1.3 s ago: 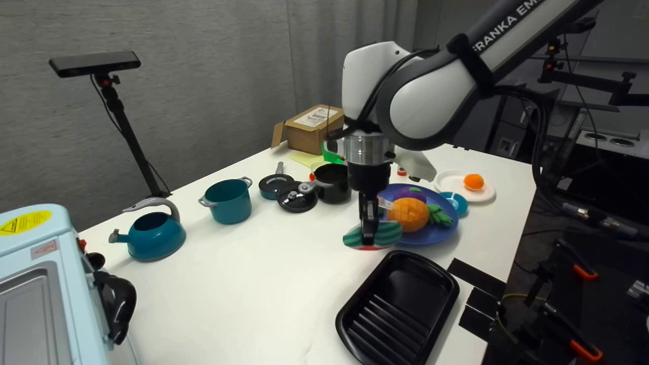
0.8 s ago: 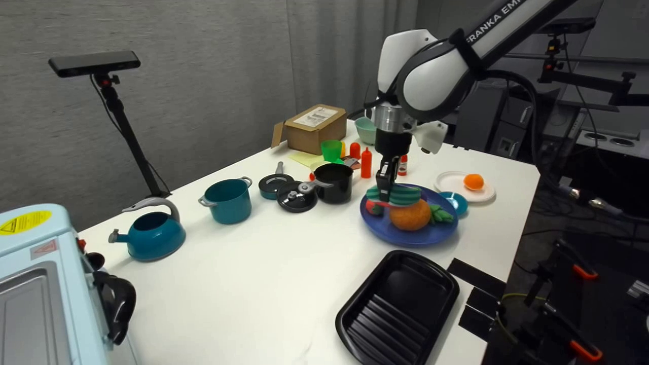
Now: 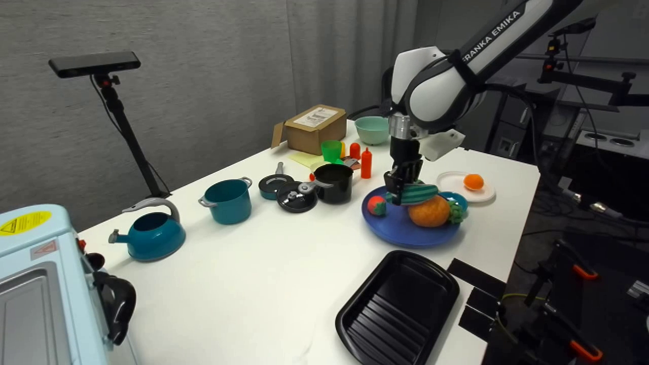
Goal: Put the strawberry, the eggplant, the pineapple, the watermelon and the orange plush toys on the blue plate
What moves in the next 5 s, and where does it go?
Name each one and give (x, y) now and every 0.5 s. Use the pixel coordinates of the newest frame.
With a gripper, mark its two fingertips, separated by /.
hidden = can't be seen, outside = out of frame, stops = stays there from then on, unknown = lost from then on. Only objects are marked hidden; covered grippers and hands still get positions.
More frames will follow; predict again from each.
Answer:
watermelon slice plush toy: (412, 196) (398, 222) stops
gripper: (405, 198)/(398, 204) (407, 196)/(389, 208) (420, 185)/(397, 194) (445, 185)/(419, 192) (444, 186)/(419, 193) (454, 184)/(427, 190) (482, 175)/(455, 181) (482, 171)/(456, 176) (490, 171)/(463, 177) (488, 175)/(461, 180) (480, 184)/(461, 186)

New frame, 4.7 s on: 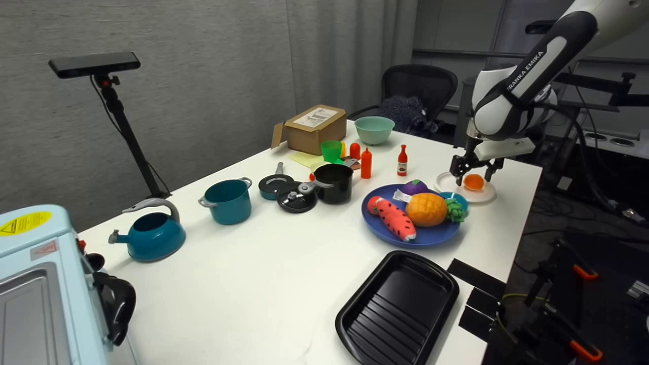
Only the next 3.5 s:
small orange plush toy: (474, 181) (464, 176) (442, 154) (418, 151) (406, 170) (401, 179) (397, 188) (393, 197)
gripper: (487, 180)/(460, 184) (471, 180)/(458, 181) (443, 156)/(437, 156) (417, 155)/(413, 154) (406, 174)/(402, 175) (401, 185)/(397, 187) (398, 192)/(389, 196) (415, 177)/(396, 187)

